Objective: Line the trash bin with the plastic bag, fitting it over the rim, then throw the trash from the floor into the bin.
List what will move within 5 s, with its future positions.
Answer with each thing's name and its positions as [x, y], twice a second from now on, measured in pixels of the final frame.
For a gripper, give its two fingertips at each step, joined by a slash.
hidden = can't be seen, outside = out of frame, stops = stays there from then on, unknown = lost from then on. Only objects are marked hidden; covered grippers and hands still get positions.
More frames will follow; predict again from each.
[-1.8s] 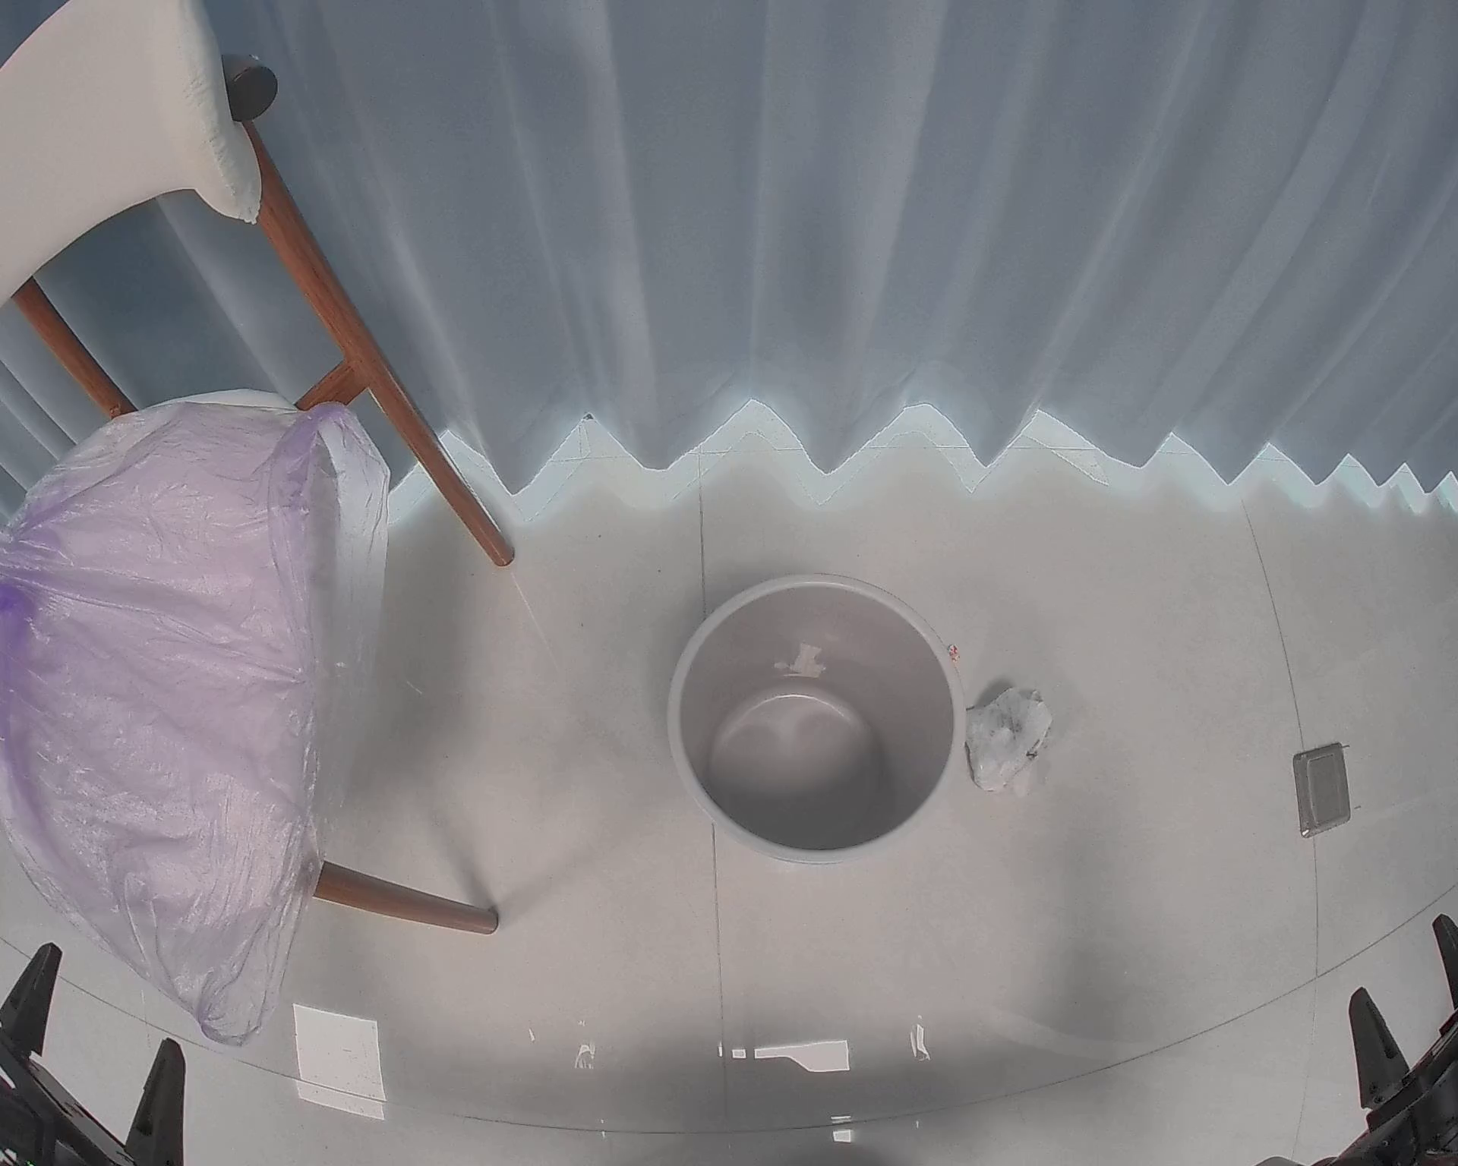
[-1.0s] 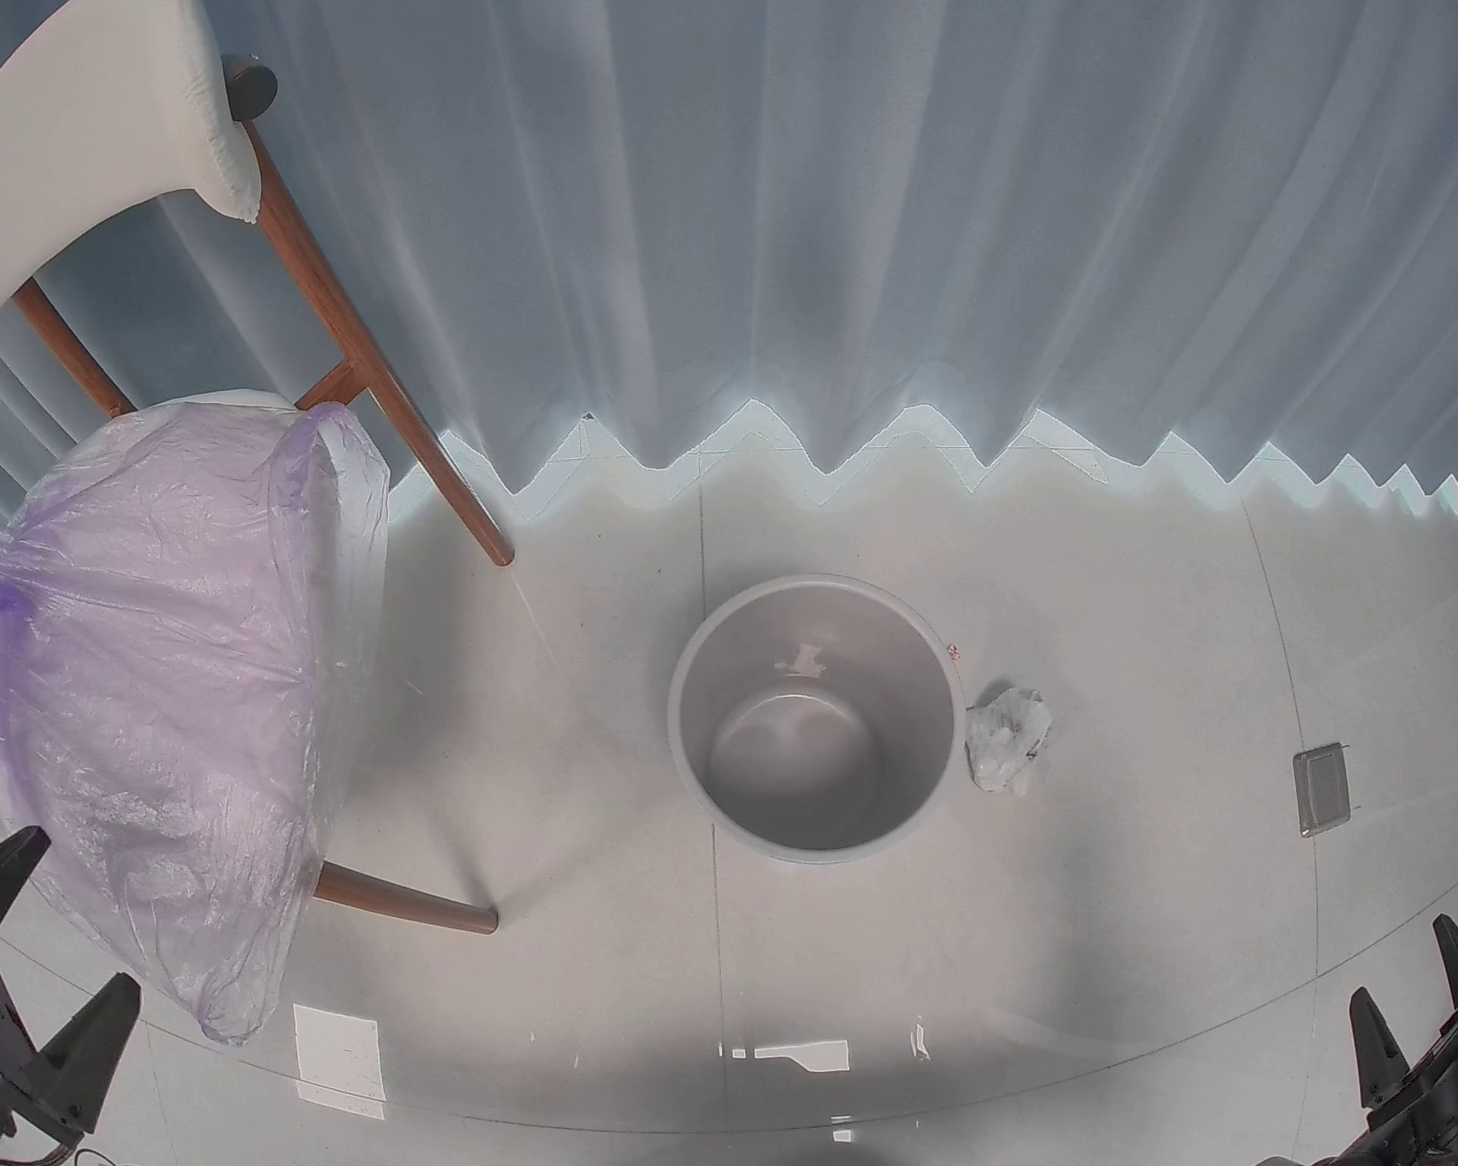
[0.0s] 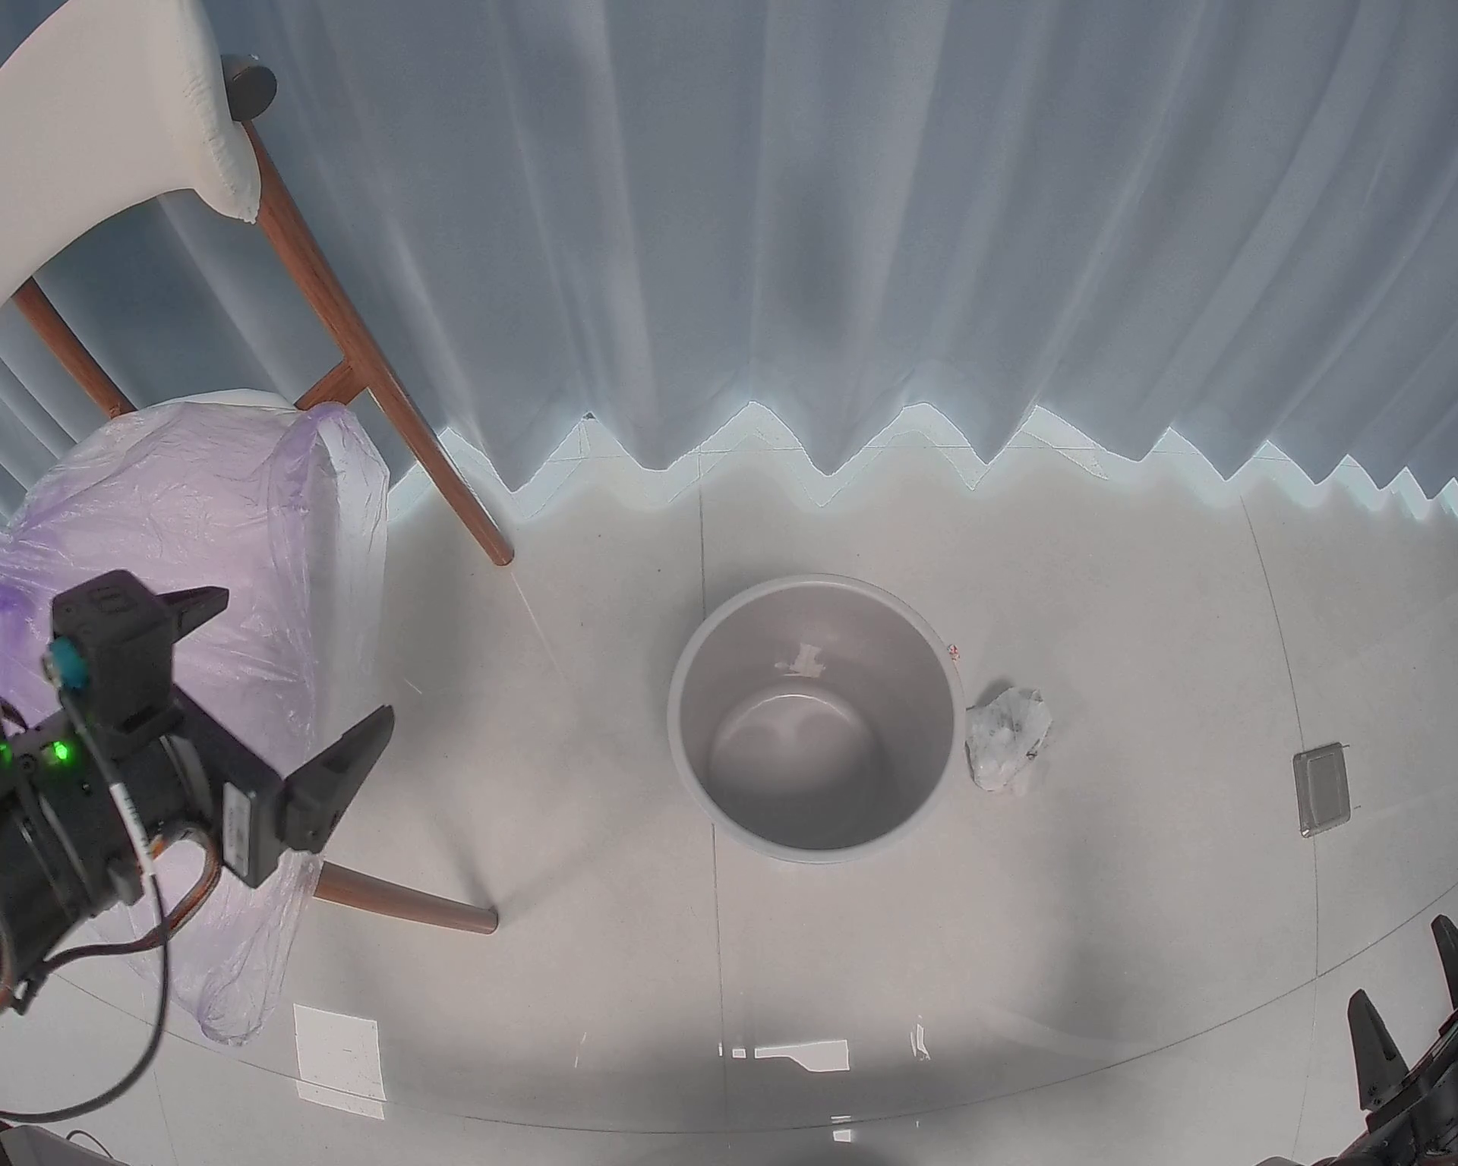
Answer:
purple plastic bag: [178, 683] [178, 683] [178, 683] [178, 682] [178, 680] [185, 678] [234, 680] [362, 670] [611, 691] [778, 719] [853, 732]
robot's left gripper: [232, 605]/[386, 721] [284, 633]/[436, 740] [267, 637]/[398, 743] [264, 647]/[386, 751] [287, 654]/[346, 707] [309, 673]/[316, 679] [359, 631]/[367, 636] [475, 535]/[484, 538] [845, 552]/[857, 556] [1047, 589]/[1058, 593] [905, 560]/[914, 563]

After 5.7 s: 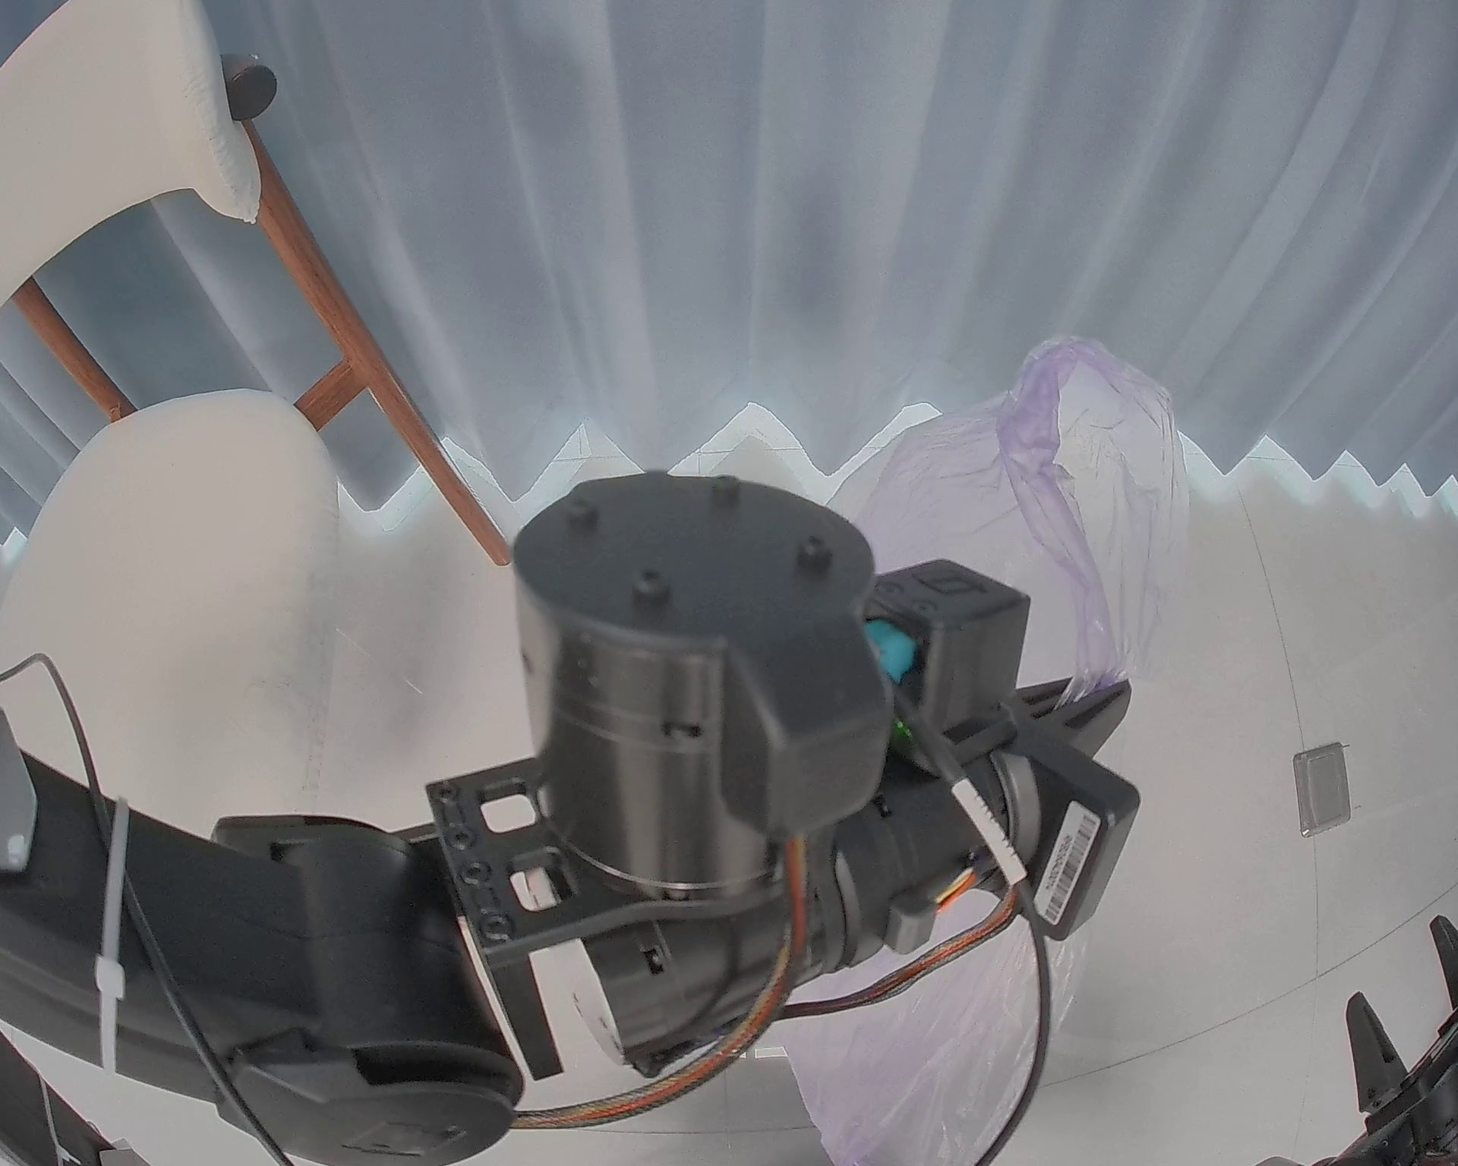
purple plastic bag: [957, 751] [877, 666] [788, 621] [728, 647] [713, 650] [702, 662] [703, 658] [715, 657] [733, 659] [752, 660] [784, 694]
robot's left gripper: [1109, 692]/[1119, 698] [835, 517]/[843, 519] [680, 398]/[688, 398] [638, 464]/[646, 465] [643, 445]/[650, 446] [689, 431]/[697, 433] [697, 426]/[706, 429] [711, 433]/[720, 436] [745, 476]/[754, 480] [745, 560]/[753, 564] [779, 589]/[787, 593]
robot's right gripper: [1352, 1005]/[1428, 931] [1352, 1005]/[1428, 931] [1351, 1006]/[1428, 932] [1400, 960]/outside [1235, 993]/[1294, 916] [1015, 1099]/[1079, 1012] [815, 1034]/[824, 1029] [708, 838]/[714, 838] [732, 772]/[738, 773] [762, 954]/[768, 954] [1038, 773]/[1042, 776]

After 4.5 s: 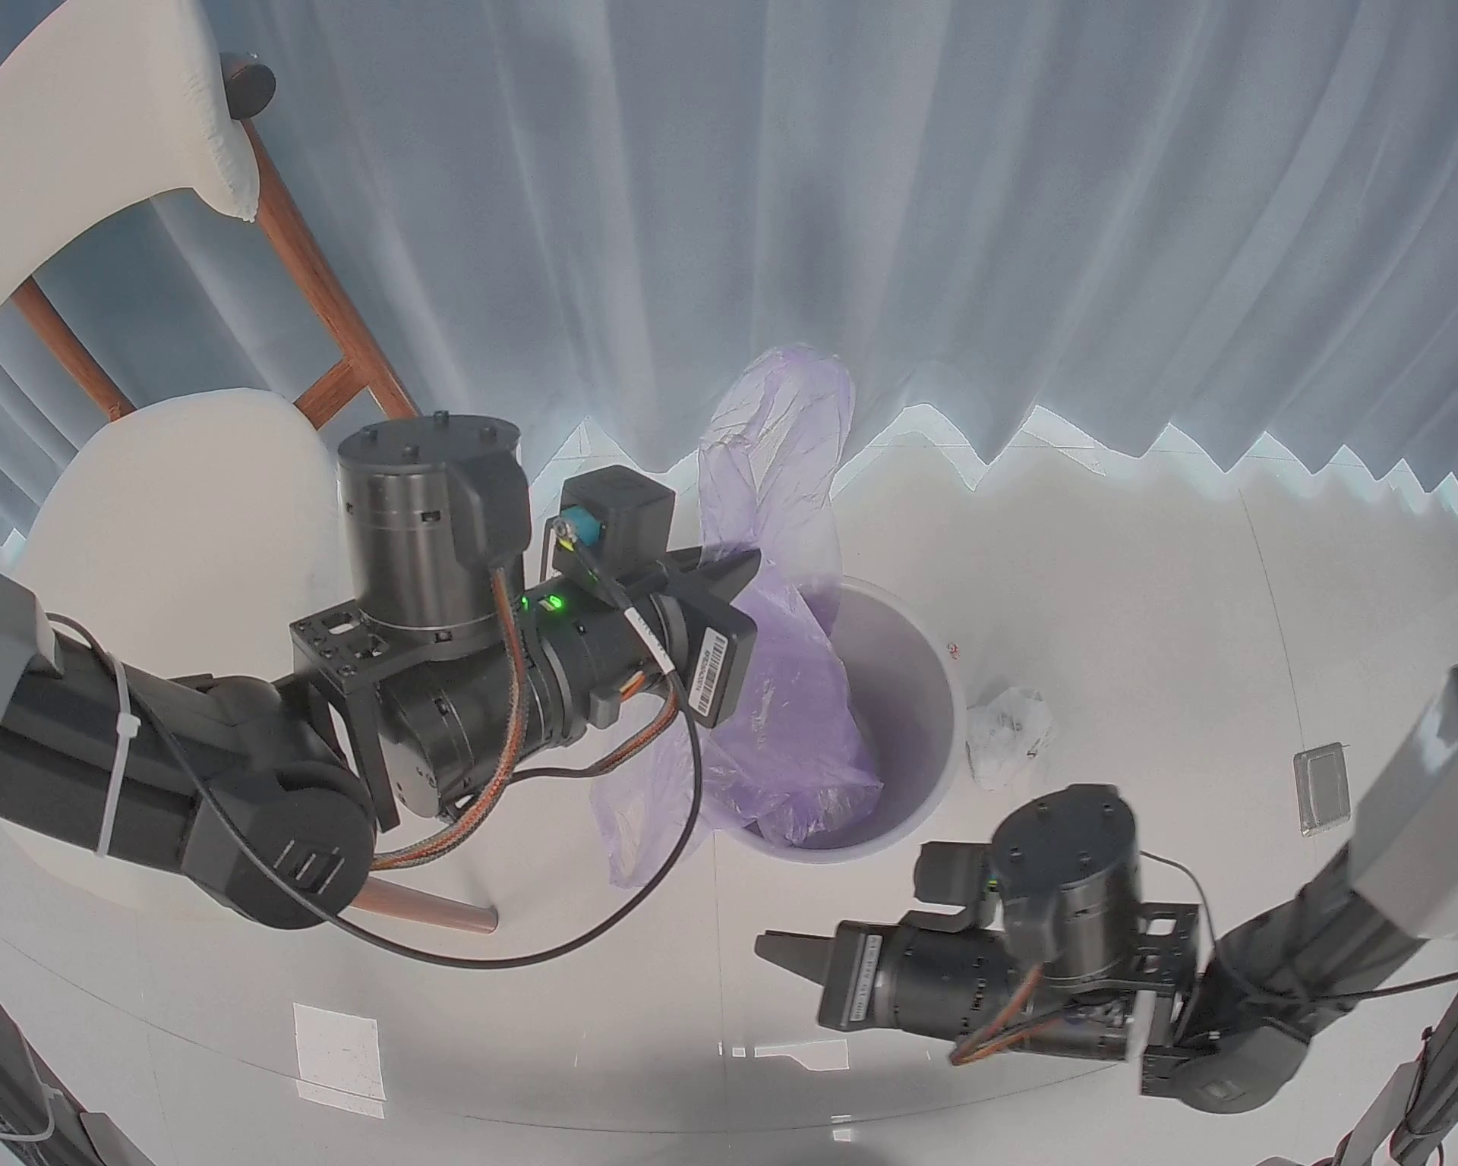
purple plastic bag: [752, 660] [784, 694] [816, 727] [806, 742] [792, 752] [804, 758] [831, 760] [858, 762] [868, 774] [877, 781] [872, 797]
robot's left gripper: [745, 560]/[753, 564] [779, 589]/[787, 593] [815, 777]/[823, 783] [768, 896]/[775, 904] [783, 914]/[790, 923] [767, 880]/[774, 888] [834, 806]/[842, 812] [914, 865]/[922, 871] [894, 893]/[901, 898] [921, 923]/[928, 929] [925, 931]/[932, 936]
robot's right gripper: [762, 954]/[768, 954] [1038, 773]/[1042, 776] [1034, 685]/[1037, 685] [907, 613]/[911, 612] [783, 666]/[786, 663] [832, 737]/[835, 733] [1013, 794]/[1015, 793] [1085, 794]/[1087, 794] [1005, 753]/[1056, 798] [937, 720]/[1002, 769] [902, 815]/[912, 819]

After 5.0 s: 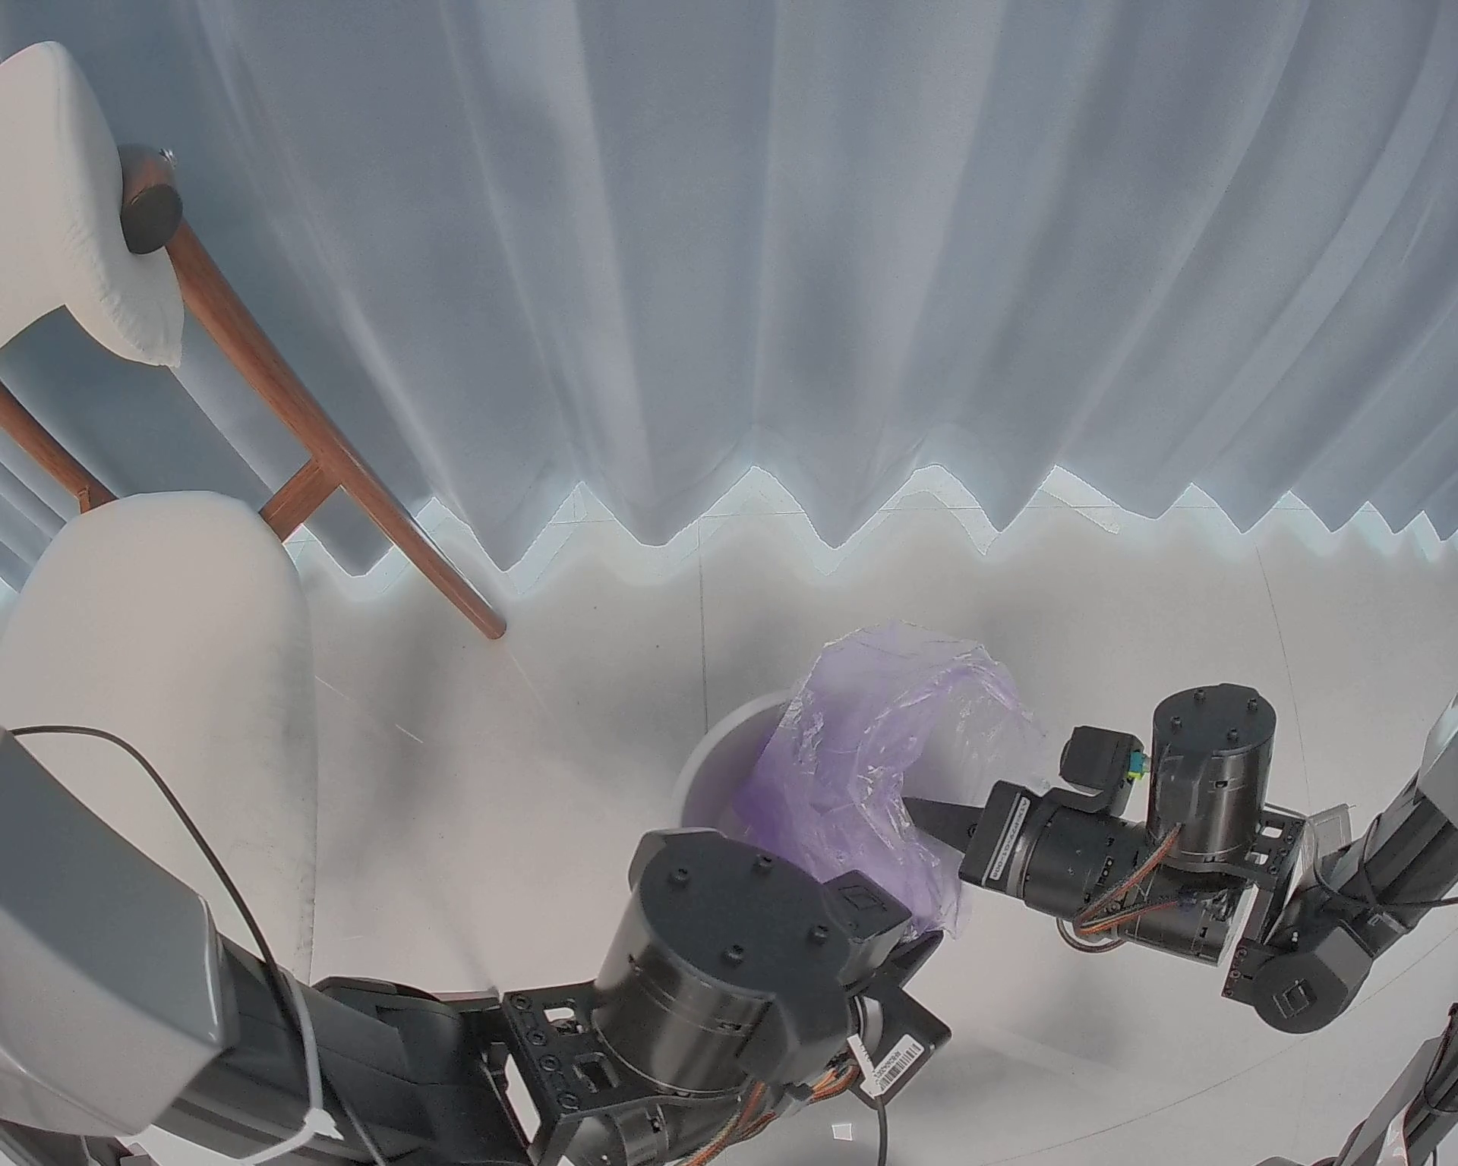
purple plastic bag: [872, 797] [872, 810] [871, 823] [870, 833] [868, 832] [872, 822] [886, 809] [893, 802] [877, 785] [849, 762] [821, 738]
robot's left gripper: [925, 931]/[932, 936] [807, 869]/[936, 965] [665, 906]/[795, 1016] [680, 909]/[791, 1013] [697, 852]/[794, 950] [768, 901]/[774, 905] [778, 874]/[785, 875] [729, 864]/[735, 862] [695, 874]/[700, 872] [673, 768]/[679, 764] [617, 777]/[622, 774]
robot's right gripper: [902, 815]/[912, 819] [930, 780]/[934, 782] [932, 784]/[936, 785] [931, 780]/[936, 781] [932, 779]/[936, 780] [945, 774]/[949, 775] [978, 758]/[982, 759] [985, 802]/[988, 802] [991, 742]/[995, 743] [964, 661]/[968, 662] [971, 649]/[974, 650]

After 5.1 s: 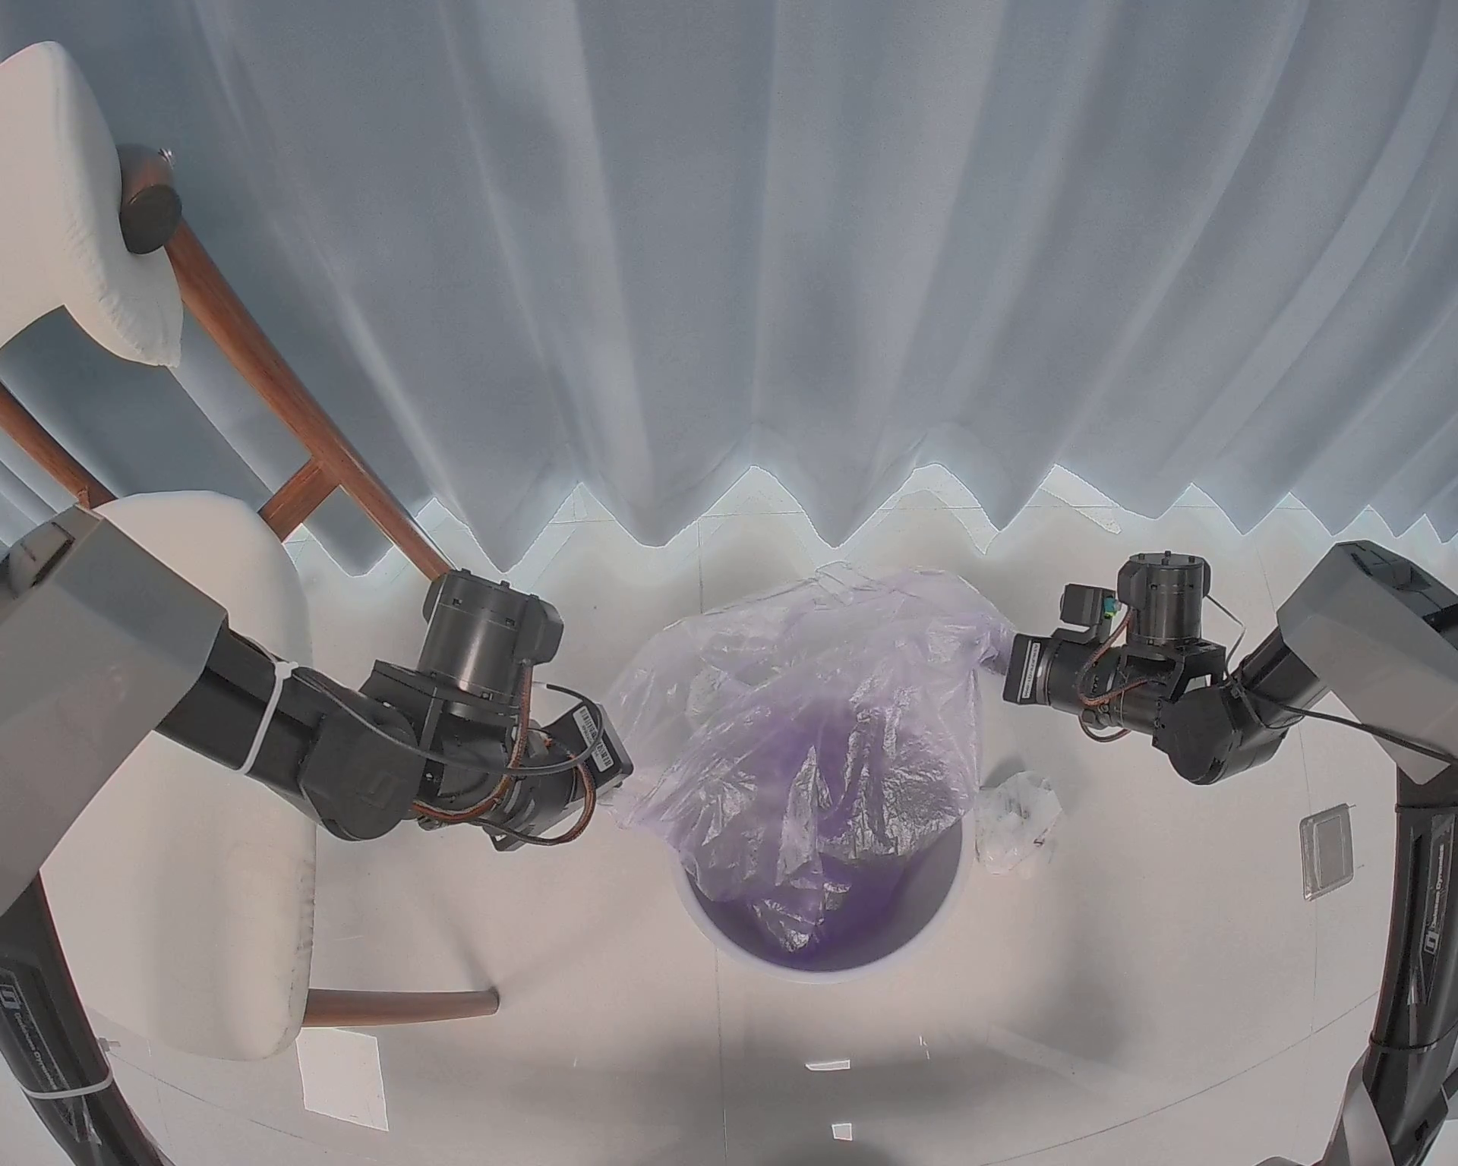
purple plastic bag: [816, 733] [816, 767] [810, 772] [811, 776] [820, 781] [823, 777] [825, 781] [824, 781] stops
robot's left gripper: [612, 788]/[617, 785] [602, 836]/[607, 832] [599, 770]/[604, 767] [580, 824]/[585, 820] [610, 867]/[616, 863] [633, 870]/[639, 866] [646, 878]/[653, 876] [648, 869]/[655, 867] [638, 847]/[644, 845] [620, 854]/[626, 852] [605, 863]/[611, 861]
robot's right gripper: [967, 656]/[971, 656] [974, 708]/[977, 708] [960, 675]/[963, 675] [962, 699]/[965, 699] [973, 709]/[1007, 708] [972, 641]/[1012, 708] [859, 618]/[923, 693] [830, 623]/[902, 699] [832, 645]/[867, 679] [874, 676]/[879, 680] [889, 729]/[906, 742]

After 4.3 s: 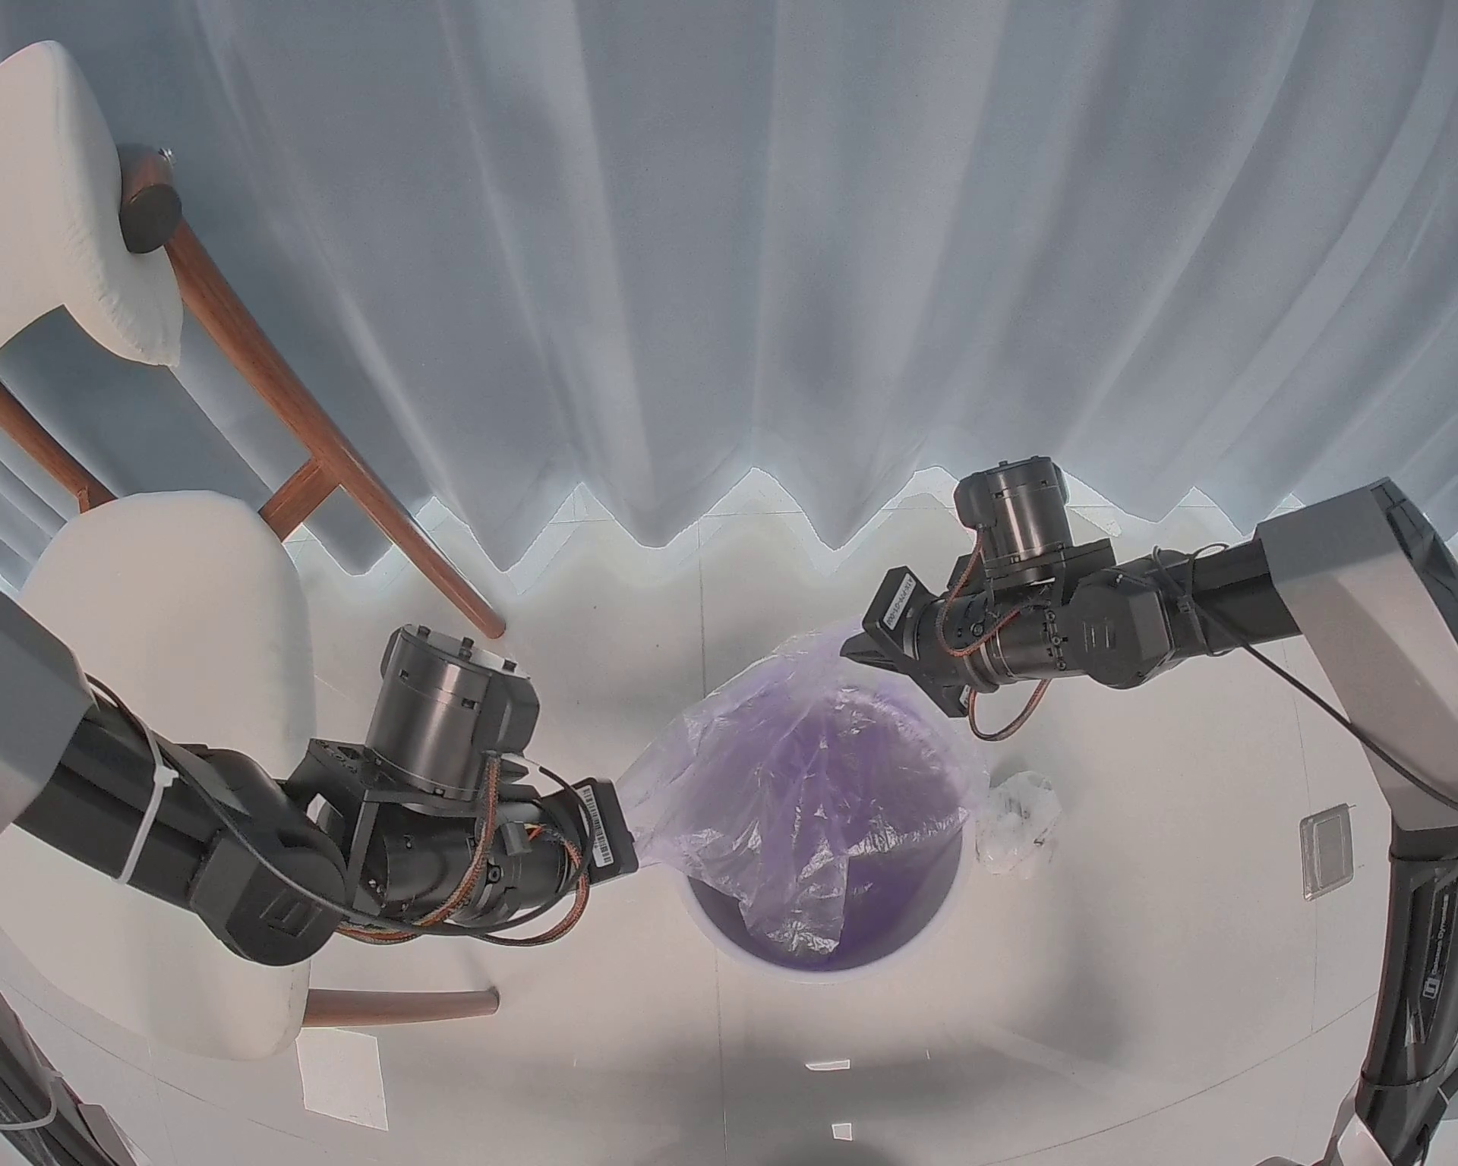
purple plastic bag: [818, 786] [815, 787] [813, 787] [810, 788] [806, 789] [800, 799] [797, 818] [797, 830] [797, 842] stops
robot's left gripper: [626, 850]/[632, 848] [607, 862]/[613, 859] [609, 860]/[615, 858] [609, 836]/[615, 833] [597, 837]/[604, 835] [591, 882]/[597, 882] [604, 953]/[610, 953] [600, 997]/[606, 997] [622, 984]/[628, 985] stops
robot's right gripper: [846, 659]/[851, 663] [917, 748]/[922, 752] [752, 672]/[853, 735] [707, 715]/[815, 758] [815, 755]/[821, 758] [883, 885]/[889, 886] [895, 1009]/[902, 1009] [905, 1028]/[912, 1028] [870, 989]/[980, 992] [867, 919]/[984, 878] [787, 890]/[903, 839]

